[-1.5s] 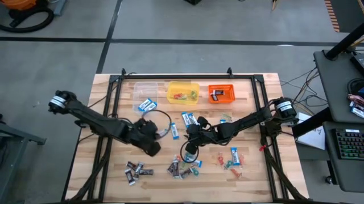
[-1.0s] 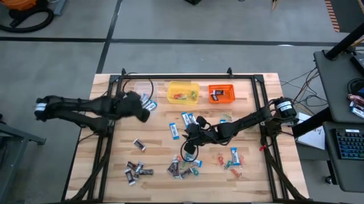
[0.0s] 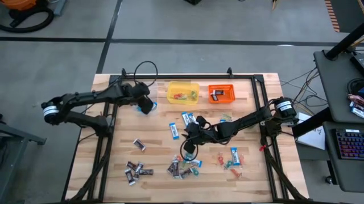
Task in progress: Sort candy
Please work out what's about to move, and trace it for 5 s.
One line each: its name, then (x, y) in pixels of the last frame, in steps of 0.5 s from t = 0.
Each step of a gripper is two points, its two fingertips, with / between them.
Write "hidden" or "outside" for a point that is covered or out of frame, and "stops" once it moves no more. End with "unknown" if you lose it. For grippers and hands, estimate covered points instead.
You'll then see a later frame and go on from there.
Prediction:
dark brown candy bar: (139, 145) hidden hidden hidden hidden hidden hidden (170, 159) (169, 154) (169, 149) (168, 144)
robot's left gripper: (142, 97)/(144, 100) (149, 123)/(151, 126) (141, 143)/(144, 146) (138, 143)/(142, 147) (141, 144)/(142, 145) (150, 150)/(150, 150) (167, 166)/(167, 166) (170, 161)/(170, 161) (170, 150)/(170, 150) (170, 146)/(170, 146) (170, 146)/(170, 146)
robot's right gripper: (182, 134)/(184, 131) (183, 143)/(184, 139) (183, 143)/(185, 139) (183, 143)/(184, 139) (183, 142)/(184, 139) (183, 142)/(184, 139) (177, 156)/(176, 152) (174, 158)/(174, 153) (170, 143)/(172, 139) (168, 143)/(171, 137) (167, 142)/(168, 139)

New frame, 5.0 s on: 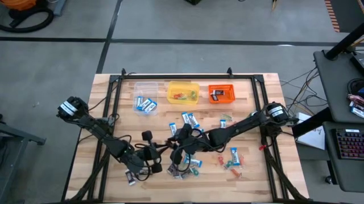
dark brown candy bar: (168, 144) hidden hidden hidden hidden hidden (226, 96) stops
dark brown candy bar: (146, 172) (146, 172) (146, 172) (146, 172) (146, 172) (146, 172) (146, 172) (146, 172) (146, 172) (148, 173) (158, 164)
robot's left gripper: (170, 146)/(170, 146) (170, 146)/(171, 148) (169, 142)/(171, 149) (169, 144)/(171, 151) (169, 143)/(171, 149) (161, 164)/(160, 170) (148, 168)/(147, 174) (147, 169)/(146, 176) (150, 171)/(149, 178) (150, 172)/(150, 175) (158, 165)/(158, 165)
robot's right gripper: (167, 142)/(168, 139) (167, 141)/(167, 140) (191, 115)/(191, 115) (222, 86)/(223, 85) (218, 87)/(223, 83) (204, 116)/(208, 111) (195, 132)/(198, 126) (182, 111)/(185, 107) (185, 124)/(187, 120) (186, 137)/(188, 132) (181, 142)/(182, 137)

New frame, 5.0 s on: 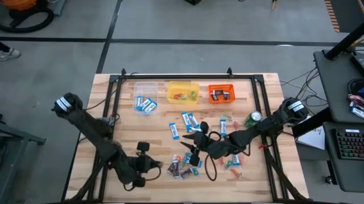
dark brown candy bar: (158, 164) (163, 156) (169, 148) (172, 143) (172, 144) hidden hidden hidden (216, 94) stops
robot's left gripper: (158, 165)/(158, 165) (169, 156)/(169, 157) (171, 145)/(171, 146) (174, 144)/(174, 144) (173, 143)/(173, 145) (166, 134)/(167, 142) (166, 135)/(167, 143) (166, 137)/(168, 144) (165, 136)/(166, 144) (164, 136)/(165, 144) (167, 135)/(168, 142)
robot's right gripper: (181, 142)/(182, 137) (172, 152)/(173, 147) (167, 152)/(169, 143) (164, 146)/(168, 138) (165, 142)/(166, 140) (194, 110)/(194, 109) (221, 90)/(223, 89) (215, 92)/(221, 90) (201, 123)/(203, 117) (196, 132)/(198, 126) (198, 134)/(199, 128)

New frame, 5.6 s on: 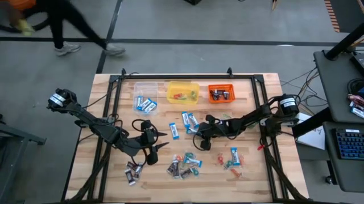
blue and white candy bar: (195, 131) (185, 138) (180, 141) (179, 141) (179, 139) hidden hidden hidden (147, 94) stops
robot's left gripper: (167, 135)/(169, 142) (171, 137)/(173, 145) (176, 139)/(178, 149) (178, 142)/(178, 143) (167, 125)/(167, 125) (142, 91)/(142, 91) (142, 90)/(144, 92) (146, 93)/(149, 96) (160, 118)/(162, 123) (162, 131)/(163, 137) (163, 131)/(164, 137)
robot's right gripper: (196, 134)/(196, 133) (186, 138)/(186, 138) (183, 142)/(183, 141) (183, 142)/(183, 140) (185, 131)/(189, 124) (185, 131)/(189, 123) (184, 132)/(189, 124) (183, 143)/(185, 135) (185, 154)/(186, 146) (182, 163)/(182, 155) (180, 162)/(180, 158)

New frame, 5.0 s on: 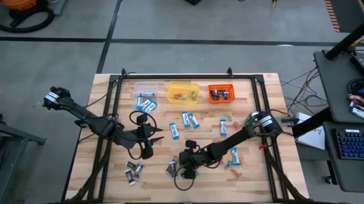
red wrapped candy: (176, 158) (177, 159) hidden hidden hidden hidden (189, 93) stops
blue and white candy bar: (174, 131) (174, 131) (174, 131) (174, 131) (174, 131) (174, 131) (174, 131) (174, 131) (174, 130) (177, 133) (180, 138)
robot's left gripper: (163, 131)/(164, 137) (163, 132)/(164, 138) (162, 132)/(163, 138) (159, 126)/(161, 132) (162, 127)/(164, 133) (159, 129)/(161, 134) (159, 128)/(161, 134) (159, 126)/(161, 132) (160, 133)/(161, 138) (163, 142)/(164, 147) (171, 141)/(172, 147)
robot's right gripper: (180, 162)/(180, 158) (182, 160)/(182, 159) (180, 142)/(180, 142) (187, 93)/(187, 93) (183, 98)/(185, 96) (179, 129)/(181, 126) (175, 136)/(178, 133) (171, 134)/(177, 130) (174, 133)/(176, 131) (176, 135)/(177, 134) (182, 141)/(182, 140)

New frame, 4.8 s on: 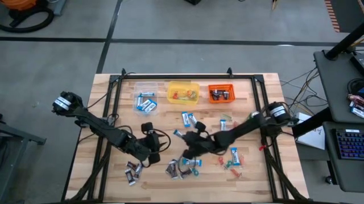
robot's left gripper: (165, 137)/(167, 142) (174, 138)/(175, 143) (179, 134)/(180, 140) (180, 132)/(181, 138) (181, 133)/(181, 134) (155, 100)/(155, 101) (140, 90)/(141, 90) (142, 91)/(143, 92) (143, 93)/(146, 96) (157, 97)/(160, 101) (167, 120)/(167, 126)
robot's right gripper: (183, 137)/(183, 136) (183, 142)/(183, 142) (187, 135)/(187, 135) (185, 137)/(185, 137) (184, 136)/(185, 135) (187, 128)/(191, 122) (188, 127)/(192, 121) (189, 109)/(193, 104) (190, 104)/(194, 99) (203, 129)/(206, 126) (223, 129)/(227, 126)

